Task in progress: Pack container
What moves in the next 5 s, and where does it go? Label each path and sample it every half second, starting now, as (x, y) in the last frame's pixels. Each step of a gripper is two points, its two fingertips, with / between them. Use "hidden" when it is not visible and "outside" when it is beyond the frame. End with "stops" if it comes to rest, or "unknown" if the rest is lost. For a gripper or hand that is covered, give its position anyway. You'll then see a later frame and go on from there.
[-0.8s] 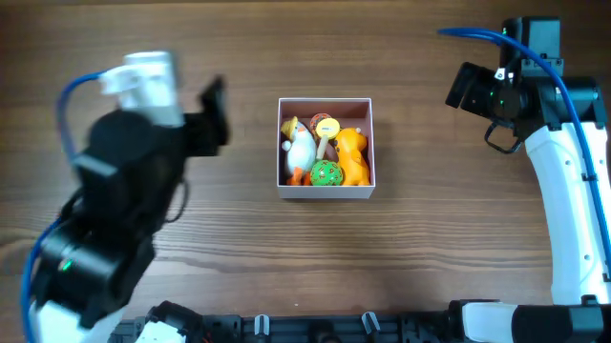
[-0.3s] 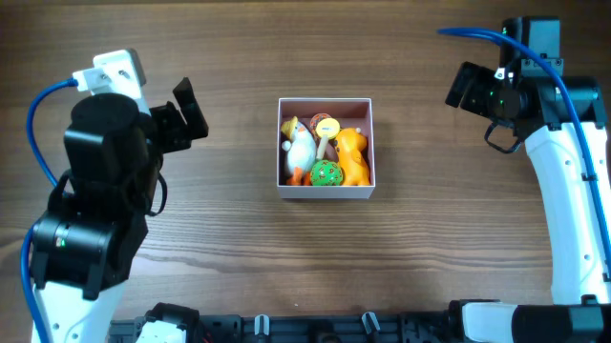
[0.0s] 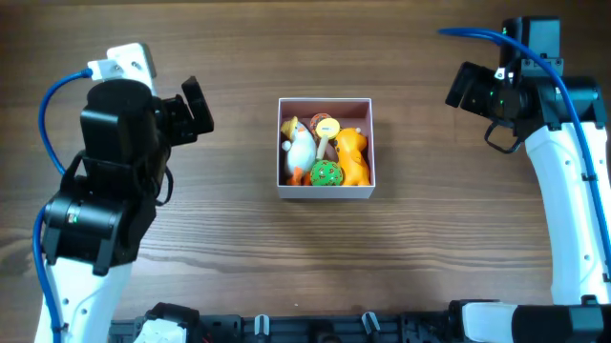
robot's left gripper: (130, 91)/(194, 81) (132, 92)/(196, 82) (132, 92)/(196, 82) (132, 93)/(196, 82) (132, 93)/(196, 82) (132, 93)/(196, 82) (132, 93)/(196, 82) (132, 93)/(196, 82) (125, 95)/(190, 84) (10, 270)/(86, 263) (110, 177)/(172, 174)
robot's right gripper: (460, 88)/(513, 108) (466, 85)/(519, 106) (535, 101)/(599, 130) (550, 161)/(604, 177) (490, 161)/(526, 174) (455, 167)/(504, 172) (445, 172)/(492, 177) stops

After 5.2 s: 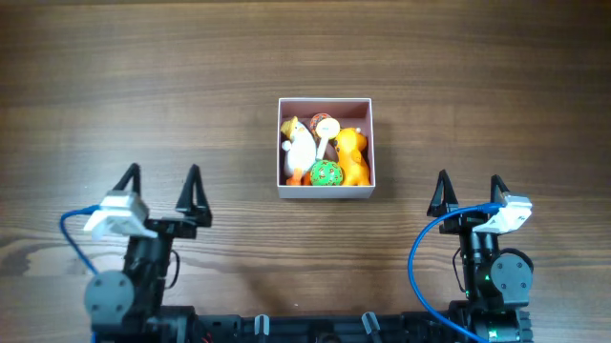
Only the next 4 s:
robot's left gripper: (141, 162)/(196, 165) (156, 172)/(207, 175) (155, 176)/(207, 179) (167, 184)/(217, 190) stops

